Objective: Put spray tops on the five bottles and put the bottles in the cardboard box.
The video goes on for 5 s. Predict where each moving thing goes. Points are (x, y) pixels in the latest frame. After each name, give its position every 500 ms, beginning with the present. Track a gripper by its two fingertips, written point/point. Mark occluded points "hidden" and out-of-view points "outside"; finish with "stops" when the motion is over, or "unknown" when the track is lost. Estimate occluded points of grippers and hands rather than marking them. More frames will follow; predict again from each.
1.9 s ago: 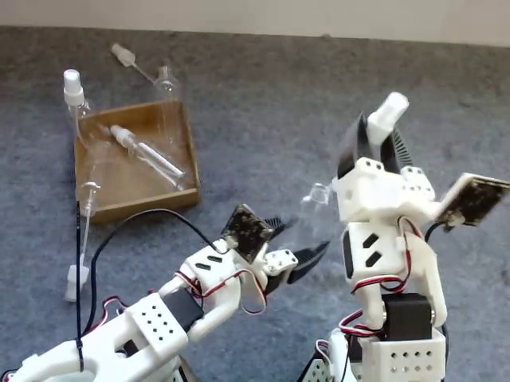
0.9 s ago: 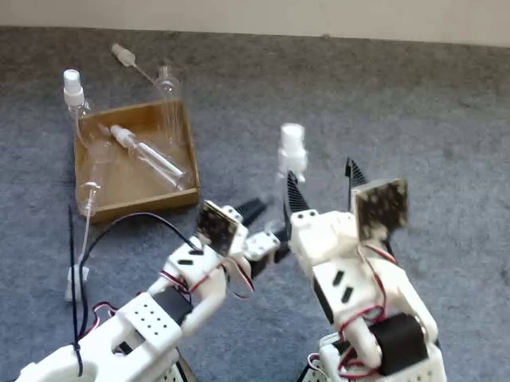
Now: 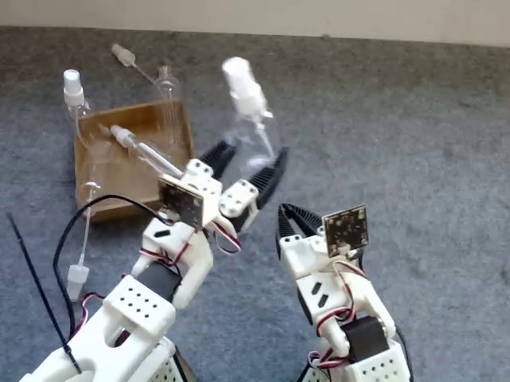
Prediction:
white spray top: (248, 95) (282, 127) (280, 132) (283, 123) (287, 117) (291, 128) (296, 138) (280, 146) (251, 131) (264, 112) (280, 106)
large clear bottle: (253, 148) (276, 177) (275, 181) (279, 173) (283, 169) (284, 180) (284, 190) (269, 199) (247, 185) (259, 168) (271, 160)
left gripper: (237, 138)/(287, 147) (261, 166)/(310, 181) (259, 171)/(307, 185) (263, 163)/(312, 177) (267, 158)/(316, 172) (268, 169)/(316, 185) (269, 180)/(316, 198) (255, 189)/(302, 206) (230, 178)/(280, 189) (244, 161)/(291, 172) (259, 153)/(302, 165)
right gripper: (280, 205)/(284, 203) (274, 209)/(278, 208) (280, 204)/(284, 202) (269, 209)/(273, 207) (261, 212)/(265, 211) (269, 210)/(273, 209) (277, 208)/(280, 207) (284, 201)/(288, 200) (285, 200)/(289, 198) (272, 206)/(276, 204) (264, 209)/(268, 208)

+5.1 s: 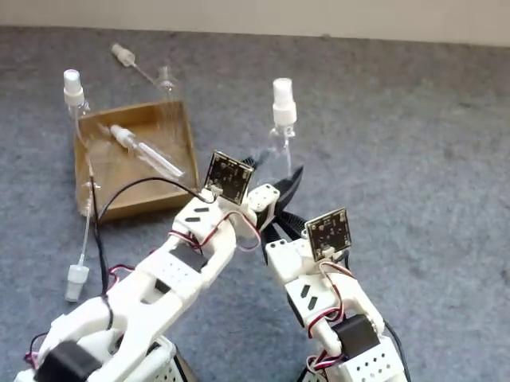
white spray top: (284, 108) (287, 107) (284, 111) (264, 139) (207, 119) (142, 95) (108, 88) (104, 101) (107, 114) (101, 131) (112, 134)
large clear bottle: (274, 162) (276, 161) (272, 166) (261, 183) (217, 159) (167, 129) (137, 130) (131, 141) (131, 152) (127, 161) (134, 162)
slim clear bottle: (170, 109) (170, 109) (170, 109) (170, 109) (170, 109) (170, 109) (170, 109) (168, 110) (161, 113) (159, 114) (157, 108)
left gripper: (263, 154)/(304, 166) (265, 152)/(304, 165) (258, 159)/(299, 173) (249, 171)/(292, 181) (201, 149)/(248, 152) (146, 125)/(194, 119) (113, 129)/(155, 124) (108, 142)/(150, 137) (109, 153)/(149, 149) (104, 162)/(144, 158) (112, 165)/(151, 161)

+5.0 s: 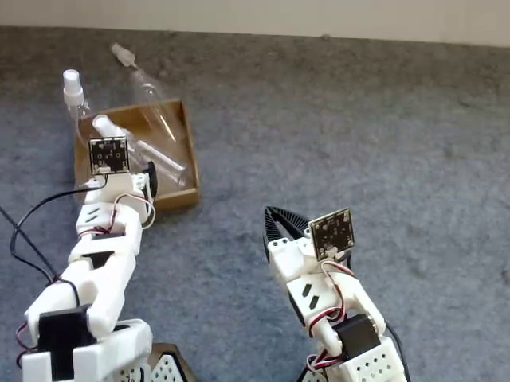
white spray top: (112, 134) (112, 132) (110, 128) (109, 123) stops
slim clear bottle: (157, 108) (147, 117) (149, 118) stops
left gripper: (112, 165)/(151, 161) (112, 164)/(152, 159) (110, 164)/(164, 162) (107, 165)/(176, 165) (106, 169)/(180, 171) (116, 188)/(152, 188) (132, 206)/(145, 205) (161, 223)/(168, 223) (163, 238)/(169, 238) (158, 252)/(164, 252) (154, 264)/(160, 264)
right gripper: (265, 208)/(269, 206) (265, 208)/(269, 206) (273, 205)/(277, 203) (281, 202)/(285, 200) (292, 200)/(296, 198) (312, 200)/(316, 198) (332, 203)/(336, 202) (352, 212)/(356, 211) (346, 227)/(350, 226) (333, 244)/(338, 243) (322, 259)/(327, 257)

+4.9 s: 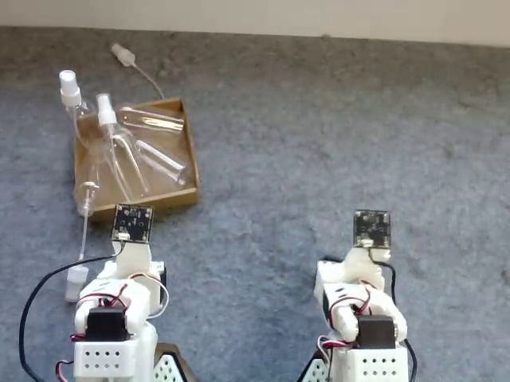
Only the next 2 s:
right gripper: (323, 258)/(328, 256) (320, 264)/(325, 262) (317, 269)/(322, 268) stops

